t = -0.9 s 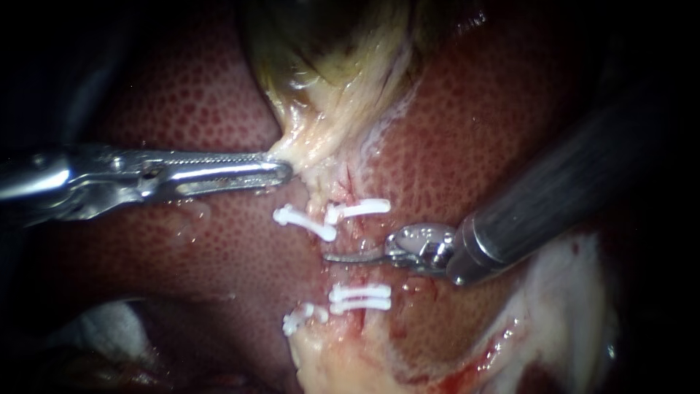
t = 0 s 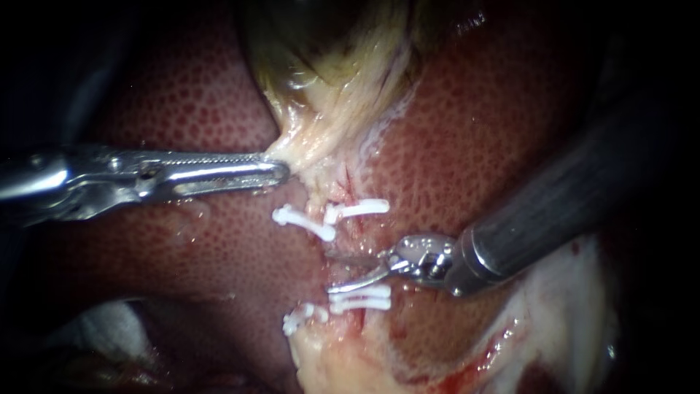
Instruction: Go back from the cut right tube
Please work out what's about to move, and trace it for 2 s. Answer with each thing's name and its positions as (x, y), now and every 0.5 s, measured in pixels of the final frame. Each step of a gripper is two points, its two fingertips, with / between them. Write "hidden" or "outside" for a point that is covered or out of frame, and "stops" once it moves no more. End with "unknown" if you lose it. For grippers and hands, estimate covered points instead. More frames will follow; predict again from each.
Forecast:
green gallbladder: (330, 72) (330, 72) (329, 72) (336, 71) (345, 70)
left gripper: (289, 167)/(288, 176) (288, 167)/(287, 176) (287, 167)/(286, 176) (311, 165)/(310, 174) (342, 162)/(341, 171)
right gripper: (328, 255)/(328, 291) (375, 227)/(379, 271) (423, 199)/(431, 250) (432, 195)/(441, 248) (432, 196)/(441, 250)

